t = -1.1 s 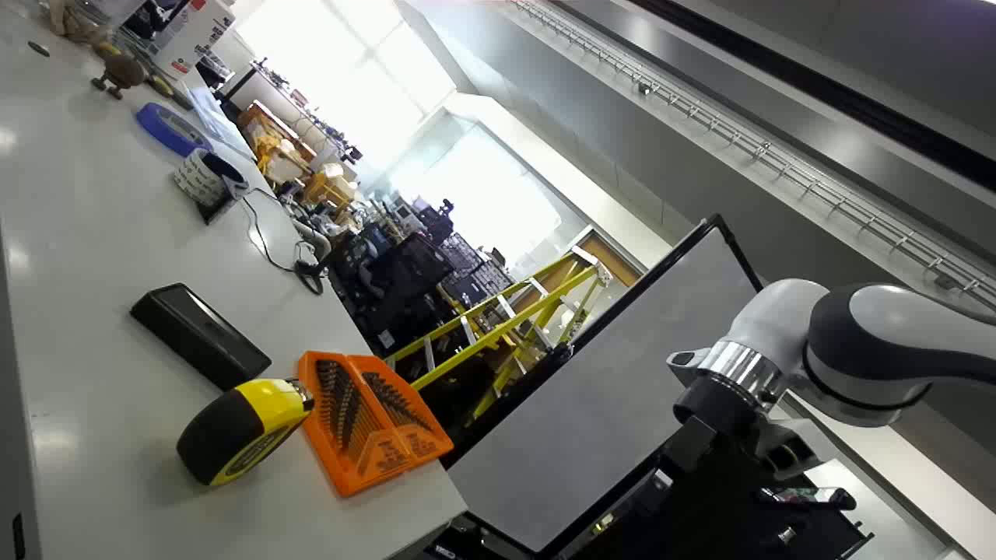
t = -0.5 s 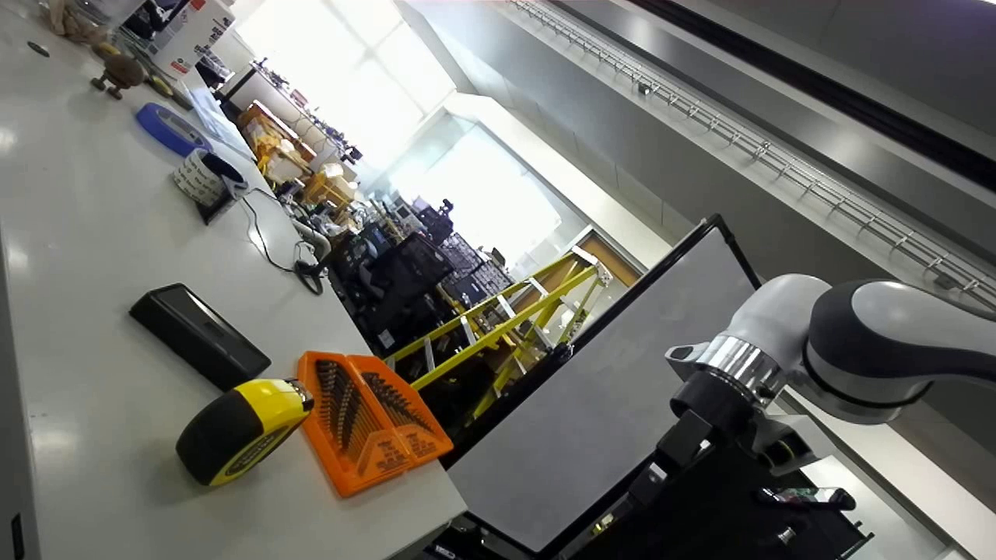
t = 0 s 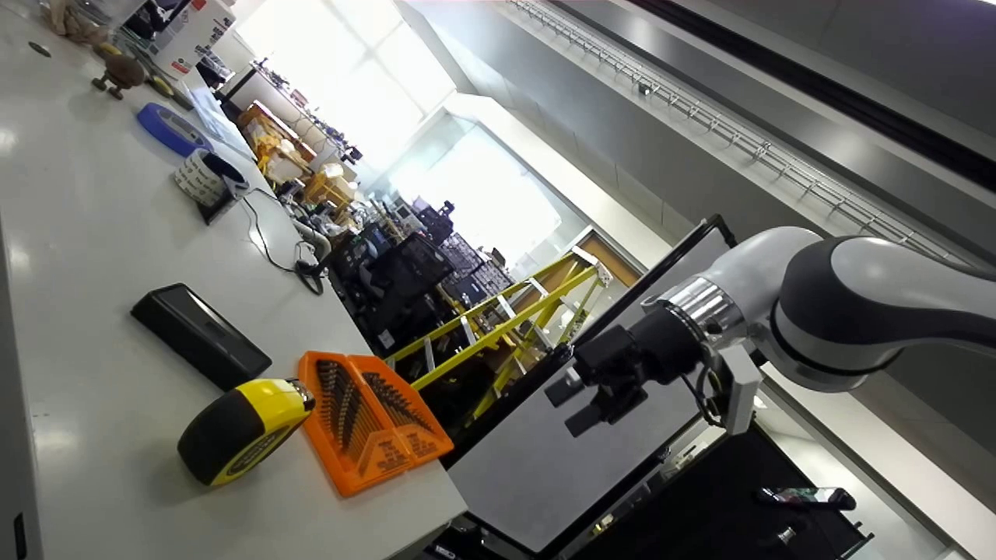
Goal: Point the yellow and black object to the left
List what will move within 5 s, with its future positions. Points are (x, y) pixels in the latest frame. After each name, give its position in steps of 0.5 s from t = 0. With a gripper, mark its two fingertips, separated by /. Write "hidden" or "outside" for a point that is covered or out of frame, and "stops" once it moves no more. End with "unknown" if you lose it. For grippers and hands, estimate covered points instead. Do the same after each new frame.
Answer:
gripper: (568, 429)/(551, 402) (496, 399)/(460, 350) (489, 404)/(449, 357) (462, 382)/(421, 320) (446, 388)/(392, 316) (391, 386)/(329, 314) (344, 409)/(270, 337) (314, 423)/(234, 352) (316, 424)/(237, 356) (314, 429)/(238, 365) (283, 431)/(237, 394)

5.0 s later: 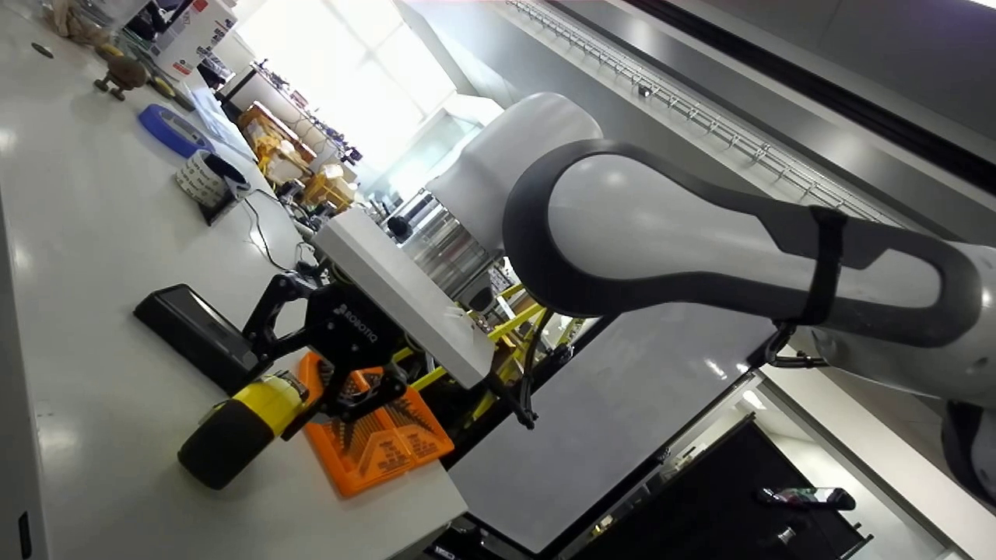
yellow and black tape measure: (243, 431) (278, 421) (313, 412) (347, 403) (356, 404) (328, 407) (273, 409) (249, 427) stops
gripper: (283, 431)/(237, 394) (291, 422)/(244, 391) (323, 383)/(277, 363) (372, 382)/(339, 381) (377, 379)/(361, 398) (344, 376)/(343, 410) (282, 375)/(285, 415) (266, 389)/(269, 434) (275, 340)/(278, 413) (324, 313)/(319, 374) (341, 310)/(333, 367)

